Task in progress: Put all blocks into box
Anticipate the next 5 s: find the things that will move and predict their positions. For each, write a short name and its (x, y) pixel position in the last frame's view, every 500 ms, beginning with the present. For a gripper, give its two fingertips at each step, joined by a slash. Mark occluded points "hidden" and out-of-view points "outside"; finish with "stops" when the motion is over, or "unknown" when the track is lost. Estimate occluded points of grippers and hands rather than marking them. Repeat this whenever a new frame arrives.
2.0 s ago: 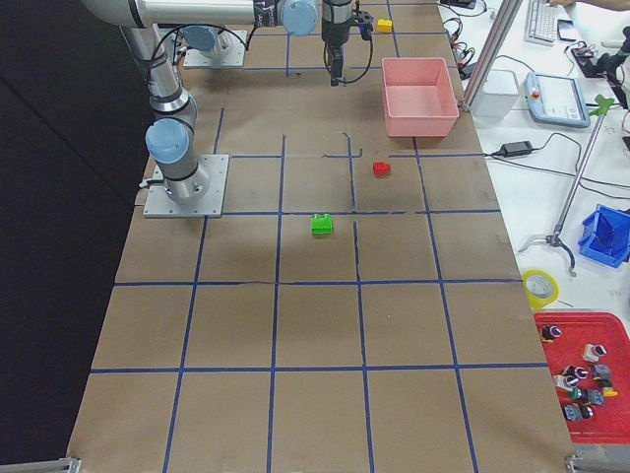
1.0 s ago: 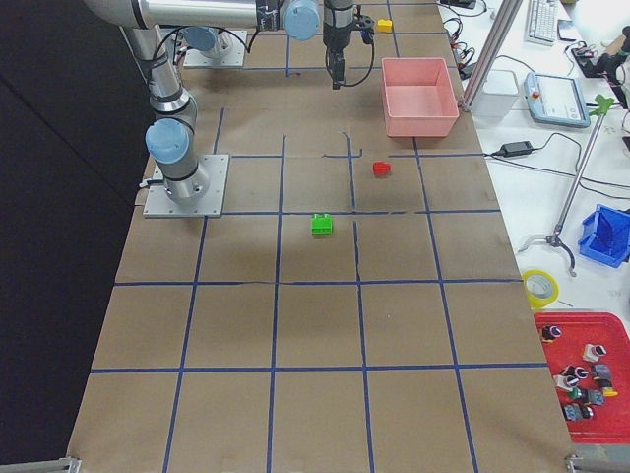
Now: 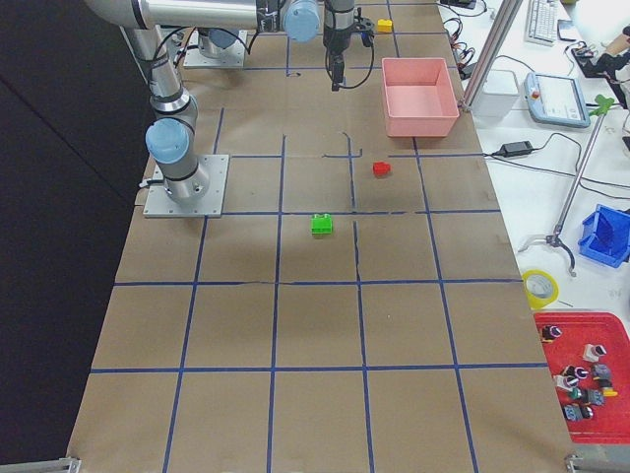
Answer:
green block: (322, 224) (322, 224) (322, 224) (322, 224) (322, 224) (322, 224) (323, 224) (326, 224) (342, 199) (371, 149) (400, 99)
robot's left gripper: outside outside outside outside outside outside (324, 0)/outside (324, 11)/(306, 11) (323, 18)/(305, 19) stops
robot's right gripper: (333, 72)/(335, 91) (338, 95)/(343, 115) (335, 144)/(340, 169) (327, 185)/(330, 208) (322, 202)/(324, 225) (319, 212)/(320, 235) (320, 215)/(321, 237) (320, 219)/(320, 235) (341, 206)/(343, 222) (380, 144)/(386, 158) (406, 81)/(413, 93)

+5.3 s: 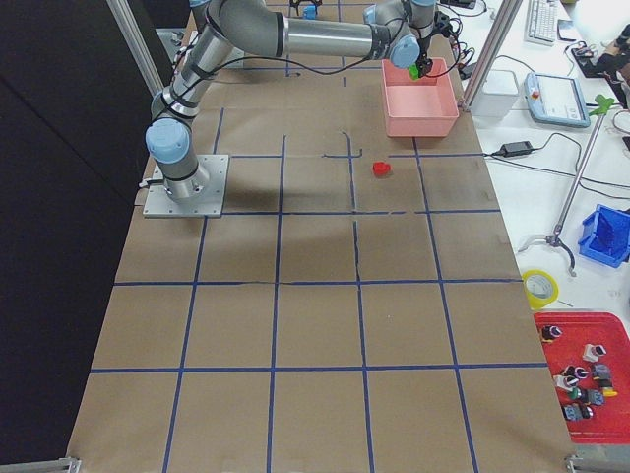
green block: (416, 70) (416, 91) (416, 106) hidden hidden (416, 106) stops
red block: (381, 169) (381, 169) (381, 169) (381, 169) (381, 169) (381, 169) (381, 169) (383, 165) (388, 159) (397, 142) (412, 111)
blue block: (309, 15) (309, 14) (308, 13) hidden hidden hidden (394, 4) (398, 20) (406, 50) (410, 70) (410, 76)
robot's left gripper: (319, 17)/(302, 18) (319, 19)/(303, 20) (318, 18)/(307, 19) (325, 7)/(314, 9) outside outside outside (408, 23)/(403, 30) (415, 59)/(413, 67) (418, 63)/(418, 74) (424, 33)/(424, 46)
robot's right gripper: (414, 66)/(422, 78) (414, 62)/(424, 77) (416, 65)/(427, 83) (417, 94)/(426, 111) (405, 129)/(412, 146) (391, 150)/(396, 168) (379, 160)/(383, 178) (379, 163)/(381, 177) (383, 163)/(384, 170) (396, 148)/(399, 155) (414, 118)/(419, 125)

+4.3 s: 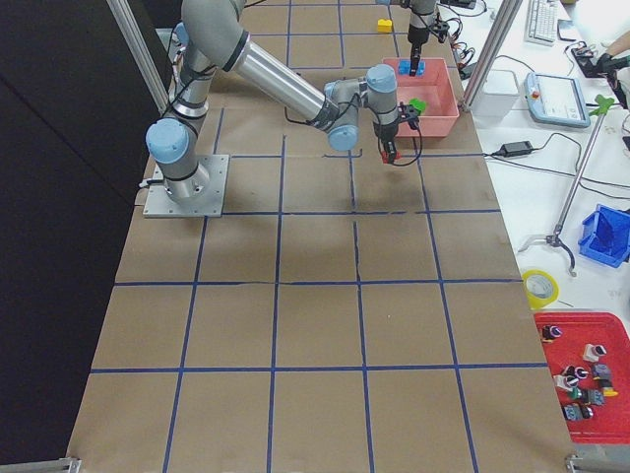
red block: (390, 156) (405, 125) (421, 95) (432, 72) (431, 68) (410, 80) (391, 92) stops
blue block: (411, 67) (410, 73) (410, 79) stops
yellow block: (385, 26) (385, 26) (385, 26) (385, 26) (385, 26) hidden hidden hidden hidden (385, 19) (388, 8)
robot's left gripper: (416, 67)/(415, 76) (423, 50)/(422, 63) (421, 12)/(421, 25) outside outside/(393, 6) (393, 15)/(392, 25) (391, 25)/(390, 35) (390, 27)/(389, 35) (389, 28)/(388, 33) (390, 25)/(389, 26) (392, 17)/(392, 17)
robot's right gripper: (389, 157)/(391, 164) (408, 134)/(412, 141) (416, 96)/(421, 104) (429, 69)/(434, 76) (426, 66)/(434, 75) (421, 61)/(436, 78) (412, 69)/(425, 87) (372, 63)/(380, 83) (332, 53)/(334, 73) (310, 65)/(311, 83) (314, 60)/(315, 77)

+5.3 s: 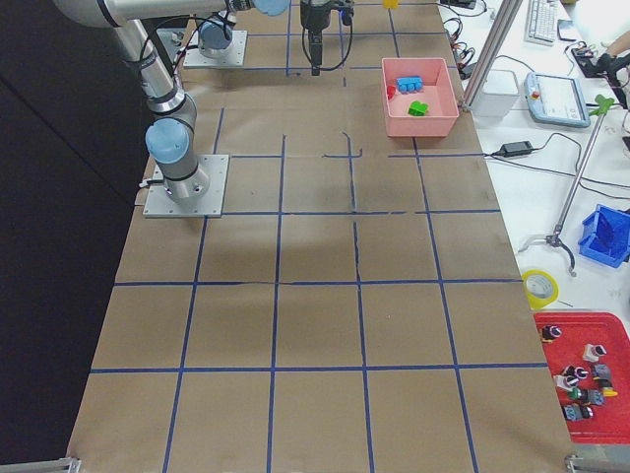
yellow block: (390, 2) (397, 20) (404, 38) (410, 57) (412, 80) (413, 98) stops
robot's left gripper: (396, 4)/(396, 4) outside (413, 24)/(413, 24) (415, 58)/(415, 59) (415, 67)/(417, 71) (415, 44)/(420, 54) outside/(394, 8) outside outside stops

